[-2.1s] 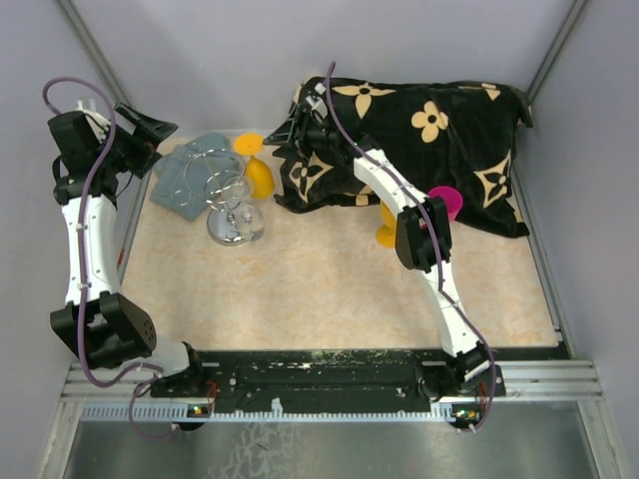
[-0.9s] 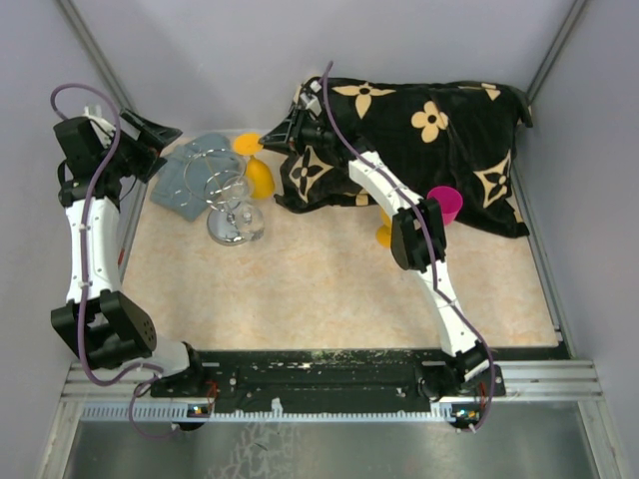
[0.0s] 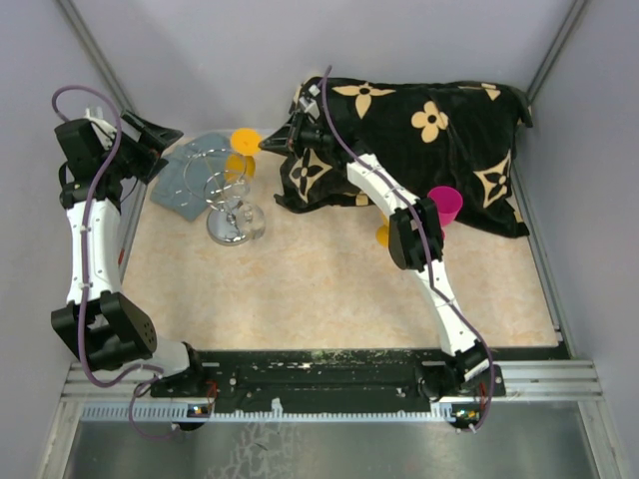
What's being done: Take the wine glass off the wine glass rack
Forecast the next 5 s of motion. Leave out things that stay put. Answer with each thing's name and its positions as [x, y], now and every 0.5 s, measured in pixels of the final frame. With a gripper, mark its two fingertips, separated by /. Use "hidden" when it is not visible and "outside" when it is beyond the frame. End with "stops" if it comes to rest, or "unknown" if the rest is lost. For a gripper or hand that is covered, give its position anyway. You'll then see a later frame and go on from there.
orange plastic wine glass: [242, 159] [246, 159] [258, 151] [263, 148] [290, 118] [306, 134] [312, 147] [310, 145] [314, 150] [331, 154] [343, 169]
robot's left gripper: [166, 159]/[179, 133] [167, 158]/[179, 133] [168, 157]/[180, 132] [161, 129]/[173, 105] [211, 104]/[219, 88] [256, 114]/[263, 103] [297, 138]/[301, 129] [299, 137]/[300, 135] [301, 138]/[301, 138] [301, 150]/[301, 150] [340, 216]/[340, 216]
robot's right gripper: [258, 148]/[258, 148] [259, 146]/[259, 146] [266, 135]/[266, 135] [274, 131]/[274, 131] [300, 103]/[300, 103] [323, 131]/[324, 131] [325, 133]/[326, 133] [326, 133]/[326, 133] [327, 135]/[327, 135] [349, 127]/[359, 133] [393, 112]/[406, 119]

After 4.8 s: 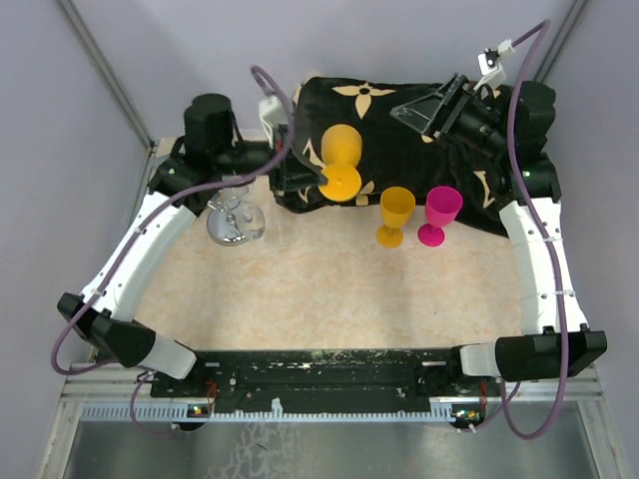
orange plastic wine glass: [341, 158] [345, 192] [350, 217] [354, 220] [359, 222] [382, 174] [419, 151] [401, 170] [386, 207] [391, 247] [398, 253]
robot's left gripper: [327, 179]/[327, 179] [327, 248]/[327, 248] [322, 261]/[322, 261] [325, 256]/[325, 256] [327, 256]/[327, 256] [326, 197]/[333, 227] [275, 113]/[312, 137] [194, 101]/[236, 111] [181, 103]/[224, 110] [184, 106]/[227, 113] [187, 107]/[229, 114]
robot's right gripper: [391, 111]/[404, 117] [388, 129]/[400, 133] [377, 164]/[390, 167] [357, 190]/[373, 191] [358, 204]/[359, 204] [382, 154]/[382, 154] [419, 129]/[420, 129] [402, 150]/[403, 150] [374, 188]/[375, 188] [376, 229]/[376, 229] [386, 235]/[387, 235]

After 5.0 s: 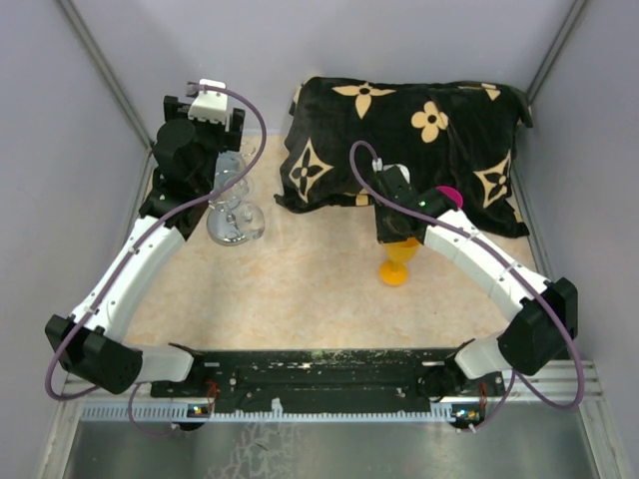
robot's left gripper: [187, 107]/[229, 114] [189, 108]/[230, 116] [190, 111]/[232, 118] [196, 117]/[237, 123] [187, 97]/[231, 99] [153, 131]/[195, 126] [142, 136]/[185, 130] [144, 136]/[185, 131] stops
robot's right gripper: [386, 235]/[387, 235] [386, 236]/[387, 236] [380, 236]/[393, 235] [363, 188]/[384, 187] [296, 171]/[311, 174] [264, 183]/[276, 187] [250, 178]/[262, 182] [248, 184]/[258, 187] [247, 189]/[254, 191] [247, 191]/[249, 192] [246, 190]/[246, 190]

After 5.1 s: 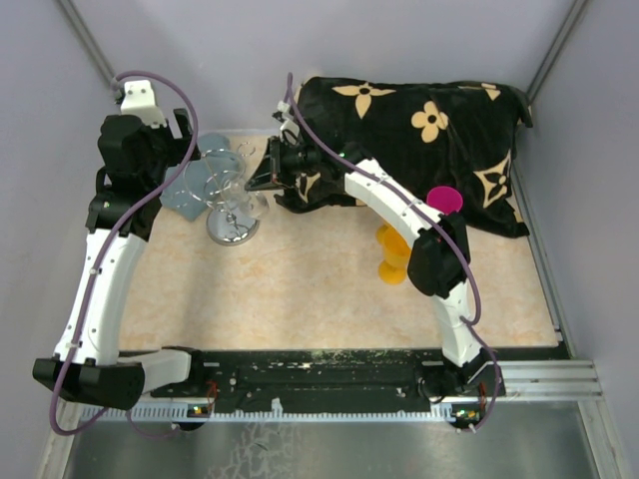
clear wine glass: [249, 200] [245, 203] [254, 202] [256, 202] [257, 203] [258, 206] [261, 196] [276, 187] [293, 143] [311, 113] [309, 105]
robot's left gripper: [148, 136]/[189, 131] [148, 136]/[190, 131] [151, 137]/[192, 132] [154, 136]/[194, 132] [155, 135]/[195, 131] [155, 135]/[195, 131] [155, 133]/[196, 129] [164, 127]/[203, 122] [221, 121]/[247, 115] [243, 128]/[262, 120] [255, 125]/[269, 116]
robot's right gripper: [245, 189]/[246, 189] [247, 191]/[248, 192] [251, 188]/[252, 188] [254, 189]/[254, 189] [255, 185]/[256, 186] [257, 189]/[257, 190] [260, 183]/[261, 184] [281, 172]/[281, 172] [307, 128]/[307, 128] [328, 100]/[328, 101] [337, 95]/[336, 95]

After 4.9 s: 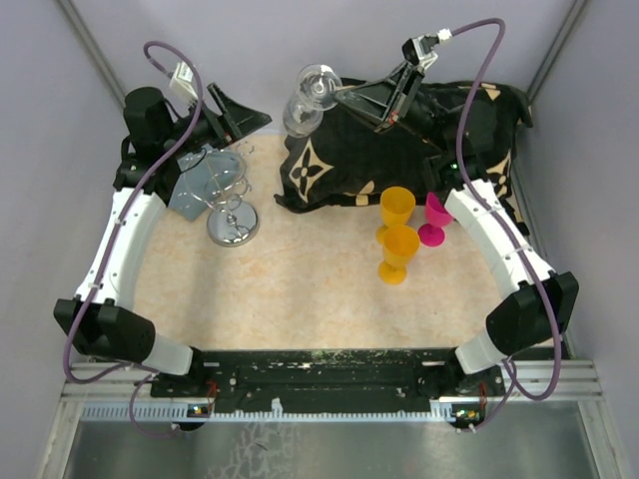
clear wine glass: [309, 105] [311, 109] [310, 123] [312, 144] [313, 158] [313, 165] [312, 171] [312, 170] [331, 164] [341, 167] [337, 166]
robot's left gripper: [254, 126]/[268, 117] [258, 119]/[269, 110] [250, 119]/[266, 118] [256, 120]/[264, 111] [277, 146]/[283, 134] [292, 162]/[296, 150] [300, 162]/[302, 156] [302, 159]/[302, 159] [307, 151]/[307, 151] [343, 219]/[343, 219] [330, 216]/[330, 216]
robot's right gripper: [335, 94]/[334, 94] [342, 98]/[341, 99] [336, 112]/[336, 112] [331, 137]/[331, 137] [323, 154]/[324, 154] [322, 156]/[322, 157] [320, 159]/[320, 159] [319, 162]/[319, 162] [350, 156]/[354, 162] [381, 145]/[389, 155] [382, 157]/[396, 170]

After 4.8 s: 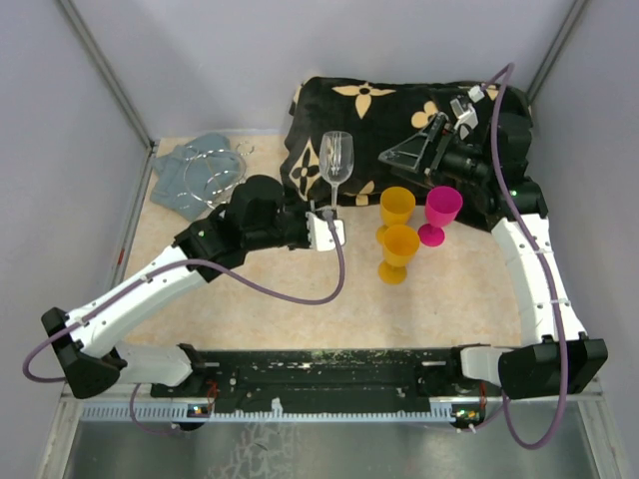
clear wine glass: [335, 168] [338, 164] [339, 168] [337, 180] [337, 188] [337, 191] [338, 194] [340, 187] [383, 199] [428, 212] [458, 222]
robot's left gripper: [332, 221]/[332, 221] [331, 216]/[331, 216] [326, 220]/[326, 220] [321, 228]/[321, 228] [319, 233]/[319, 233] [321, 234]/[321, 234] [322, 236]/[322, 236] [324, 205]/[322, 225] [308, 155]/[328, 183] [307, 155]/[331, 182] [310, 159]/[334, 185]
robot's right gripper: [381, 155]/[393, 167] [366, 145]/[385, 155] [361, 126]/[385, 130] [348, 134]/[372, 133] [331, 161]/[353, 157] [321, 172]/[341, 166] [328, 181]/[332, 179] [331, 175]/[332, 175] [394, 136]/[395, 136] [455, 155]/[457, 155] [452, 209]/[453, 209]

